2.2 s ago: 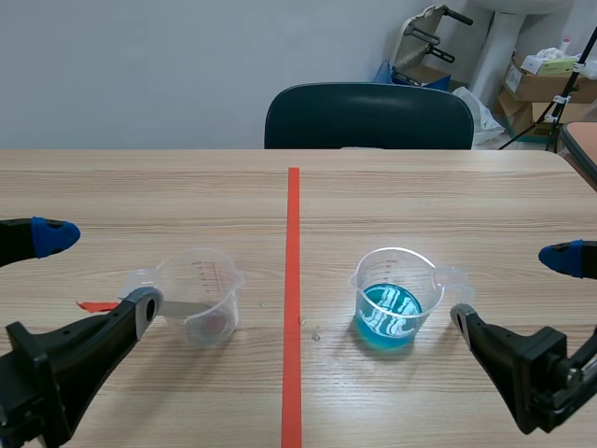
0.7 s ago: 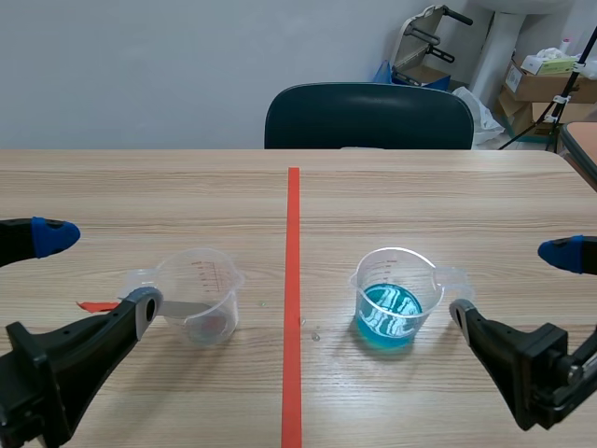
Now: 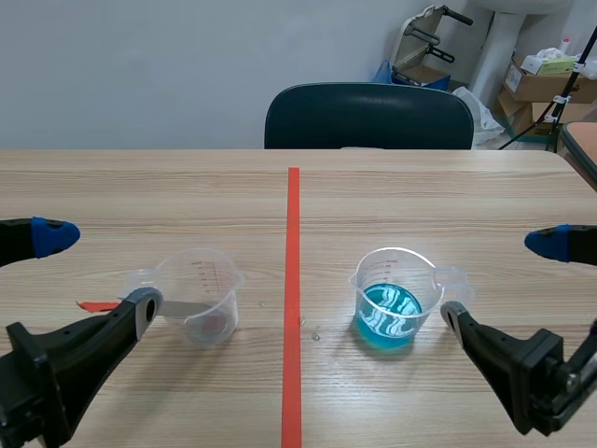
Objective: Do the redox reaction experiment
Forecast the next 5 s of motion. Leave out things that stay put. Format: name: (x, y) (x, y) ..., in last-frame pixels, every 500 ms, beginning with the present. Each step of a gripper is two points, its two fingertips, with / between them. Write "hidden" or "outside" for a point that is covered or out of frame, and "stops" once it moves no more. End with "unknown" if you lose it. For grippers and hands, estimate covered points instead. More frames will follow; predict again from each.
metal strip with red tape tab: (157, 308) (157, 308) (157, 308) (157, 308) (157, 308) (158, 305) (162, 286) (168, 266) (150, 221) (130, 175) (118, 143)
robot's left gripper: (79, 244)/(153, 302) (30, 250)/(108, 315) outside/(25, 414) outside outside outside outside outside outside outside outside
robot's right gripper: (463, 297)/(543, 239) (386, 285)/(454, 209) (270, 269)/(328, 173) (181, 345)/(223, 237) (101, 322)/(153, 219) (111, 287)/(145, 222) (121, 253)/(126, 243) (137, 222)/(138, 220) (96, 112)/(98, 110) outside outside

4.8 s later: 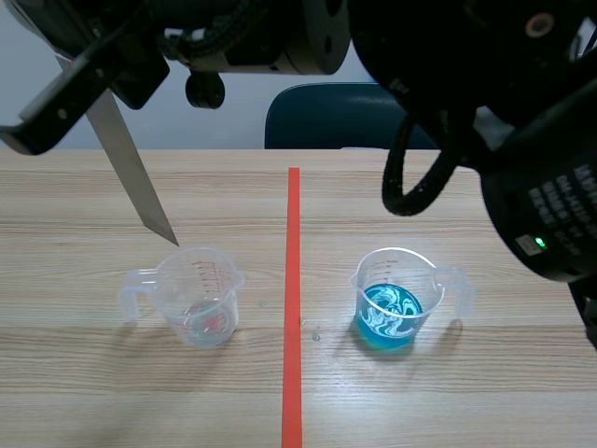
metal strip with red tape tab: (118, 144) (119, 143) (121, 142) (125, 147) (123, 146) (123, 146) (123, 146) (142, 144) (235, 137) (329, 129) (405, 125)
robot's right gripper: outside outside outside (51, 2)/(53, 0) outside outside outside outside (133, 12)/(135, 10) (308, 14)/(310, 12) (405, 30)/(406, 28)

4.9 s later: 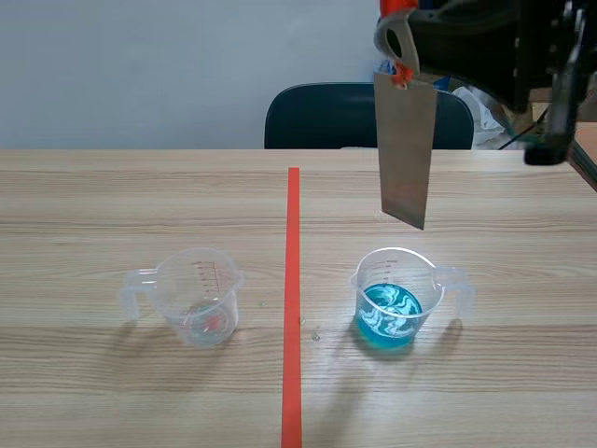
metal strip with red tape tab: (404, 123) (408, 132) (412, 140) (414, 146) (415, 147) (416, 148) (416, 149) (416, 149) (410, 166) stops
robot's right gripper: (397, 15)/(398, 13) (417, 45)/(418, 42) (417, 43)/(418, 41) (413, 45)/(414, 42) (414, 47)/(415, 44) (414, 47)/(415, 45) (414, 47)/(415, 45) (414, 47)/(415, 45) (409, 63)/(409, 61) stops

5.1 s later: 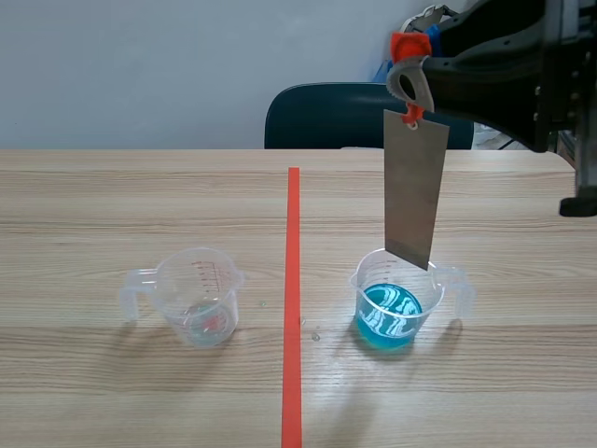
robot's left gripper: outside outside outside outside outside (0, 264)/(0, 264) (176, 251)/(176, 251) (259, 247)/(259, 247) (313, 246)/(313, 246) (343, 251)/(343, 251) (354, 256)/(354, 256)

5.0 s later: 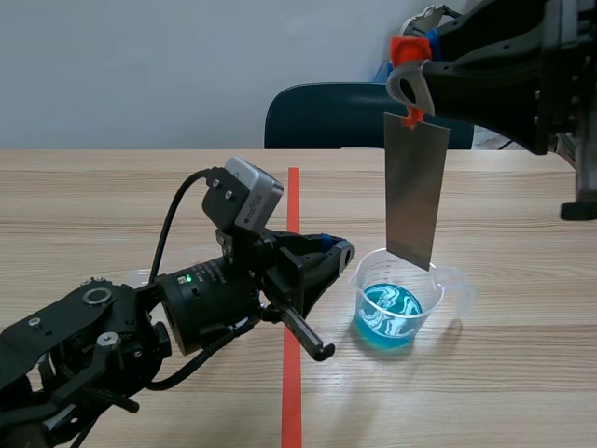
robot's left gripper: (354, 256)/(354, 256) (353, 256)/(353, 256) (311, 249)/(322, 257) (279, 259)/(345, 326) (281, 264)/(348, 336) stops

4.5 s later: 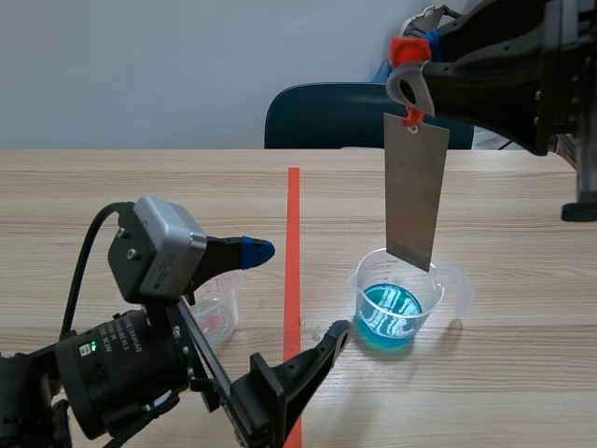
metal strip with red tape tab: (414, 167) (414, 167) (414, 167) (414, 168) (416, 173) (417, 178) (415, 193) (407, 222) (398, 254) (393, 271) (392, 273)
robot's right gripper: (408, 68)/(409, 65) (408, 68)/(409, 65) (408, 68)/(409, 65) (408, 68)/(409, 65) (409, 67)/(409, 64) (407, 65)/(407, 62) (417, 91)/(418, 89) (409, 139)/(409, 137) (393, 203)/(394, 202) (387, 227)/(387, 225) (383, 229)/(383, 227)

